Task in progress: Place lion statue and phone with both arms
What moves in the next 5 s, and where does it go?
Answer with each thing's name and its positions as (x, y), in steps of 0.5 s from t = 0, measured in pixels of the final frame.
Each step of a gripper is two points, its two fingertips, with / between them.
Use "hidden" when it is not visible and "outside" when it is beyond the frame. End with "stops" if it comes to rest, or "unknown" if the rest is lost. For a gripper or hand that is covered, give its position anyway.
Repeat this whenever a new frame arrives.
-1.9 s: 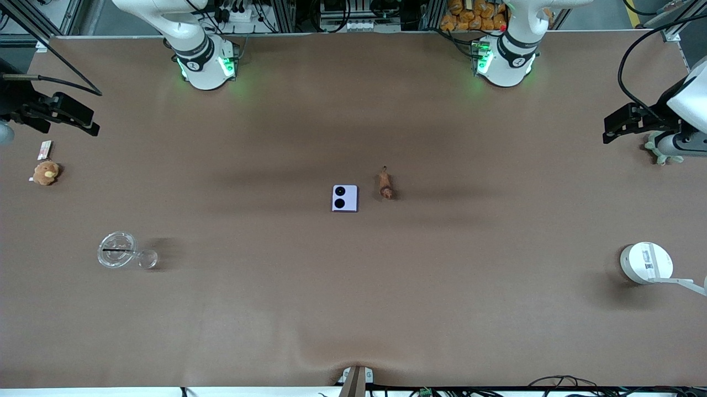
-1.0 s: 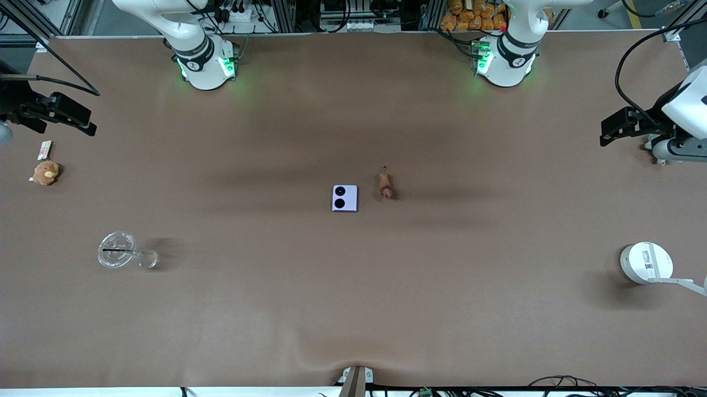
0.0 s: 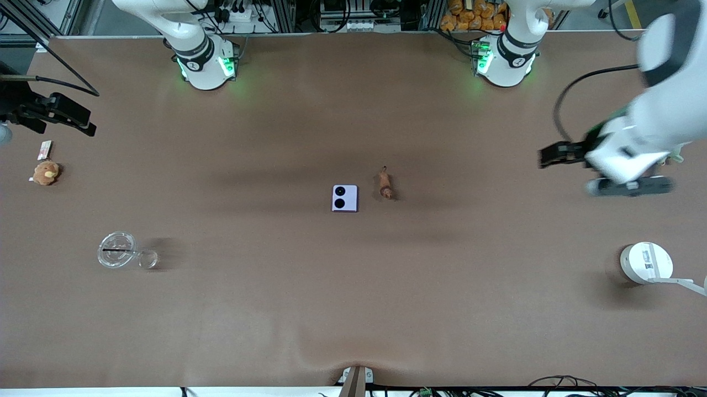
brown lion statue: (386, 184) (386, 184) hidden hidden hidden hidden hidden hidden (537, 220) (582, 236) (604, 248)
robot's left gripper: (544, 165)/(585, 164) (453, 171)/(491, 168) (386, 181)/(417, 174) (368, 185)/(396, 177) (368, 188)/(395, 181) (374, 190)/(392, 185) (381, 194)/(392, 191) (457, 219)/(469, 212) (536, 233)/(547, 227) (578, 252)/(591, 249) (604, 254)/(617, 254)
robot's right gripper: (48, 130)/(94, 132) (48, 130)/(94, 132) (50, 131)/(95, 134) (60, 140)/(104, 142) (87, 163)/(128, 165) (92, 164)/(134, 165) (120, 175)/(158, 173) (157, 178)/(192, 174) (221, 193)/(255, 185) (273, 186)/(306, 183) (310, 189)/(340, 186)

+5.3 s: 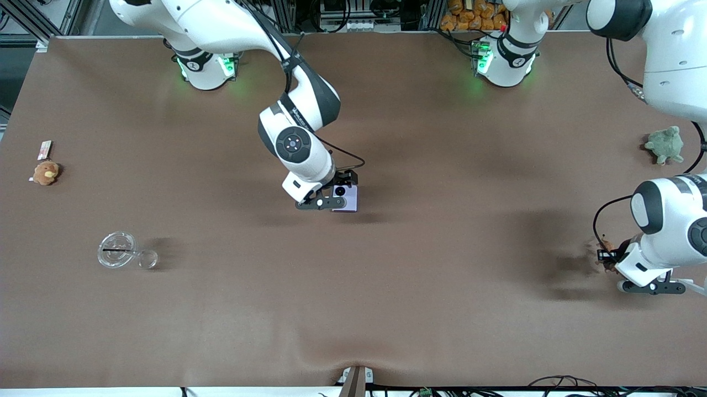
brown lion statue: (608, 253) (614, 256) (613, 264) stops
lavender folded phone: (345, 198) (345, 198) (345, 198) (345, 198) (345, 198) (335, 207) (296, 228) (245, 253) (211, 259) (206, 259) (203, 259)
robot's left gripper: (604, 261)/(617, 261) (610, 261)/(623, 261) (609, 267)/(622, 267) (605, 272)/(628, 273) (608, 277)/(644, 277) (620, 256)/(662, 258) (604, 225)/(647, 227) (571, 188)/(615, 187) (582, 146)/(627, 144) (586, 128)/(634, 127) (590, 125)/(637, 123)
robot's right gripper: (320, 186)/(349, 184) (327, 195)/(355, 195) (330, 196)/(357, 197) (329, 196)/(357, 196) (333, 198)/(356, 198) (328, 199)/(352, 201) (285, 228)/(310, 234) (233, 250)/(257, 256) (200, 255)/(224, 259) (187, 257)/(212, 260) (191, 256)/(214, 258)

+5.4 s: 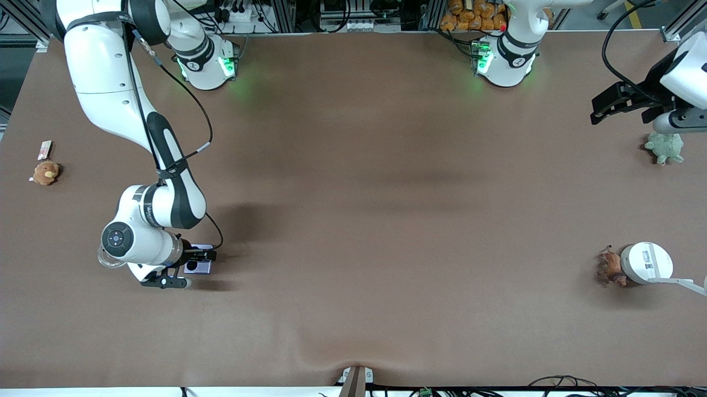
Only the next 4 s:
robot's right gripper: (188, 257)/(211, 258) (186, 257)/(214, 258) (185, 257)/(213, 258) (158, 262)/(191, 261) (91, 242)/(130, 241) (37, 171)/(79, 169) (59, 120)/(101, 126) (52, 118)/(95, 125) (48, 122)/(92, 128)

